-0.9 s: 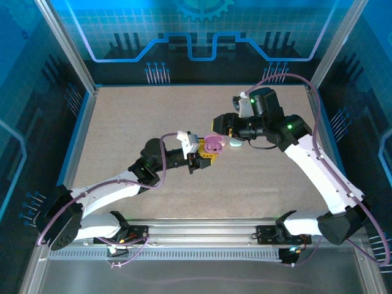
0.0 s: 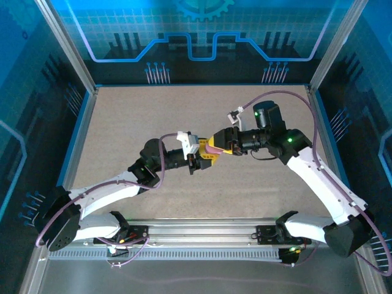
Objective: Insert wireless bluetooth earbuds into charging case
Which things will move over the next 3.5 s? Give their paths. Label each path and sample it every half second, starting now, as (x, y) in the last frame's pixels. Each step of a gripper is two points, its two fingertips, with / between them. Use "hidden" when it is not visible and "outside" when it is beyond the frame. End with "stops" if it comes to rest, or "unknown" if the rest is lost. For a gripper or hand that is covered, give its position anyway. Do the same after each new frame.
purple earbud charging case: (214, 145) (213, 145) (212, 145) (214, 144) (221, 158) (222, 162) stops
robot's left gripper: (215, 144)/(218, 152) (214, 141)/(217, 149) (214, 142)/(217, 150) (212, 138)/(218, 153) (193, 132)/(207, 150) (183, 131)/(200, 147) (140, 127)/(164, 131) (126, 141)/(147, 141)
robot's right gripper: (209, 143)/(215, 147) (213, 146)/(216, 150) (212, 144)/(215, 148) (215, 143)/(216, 145) (224, 158)/(227, 161) (219, 160)/(223, 164) (243, 142)/(256, 147) (255, 146)/(270, 144)

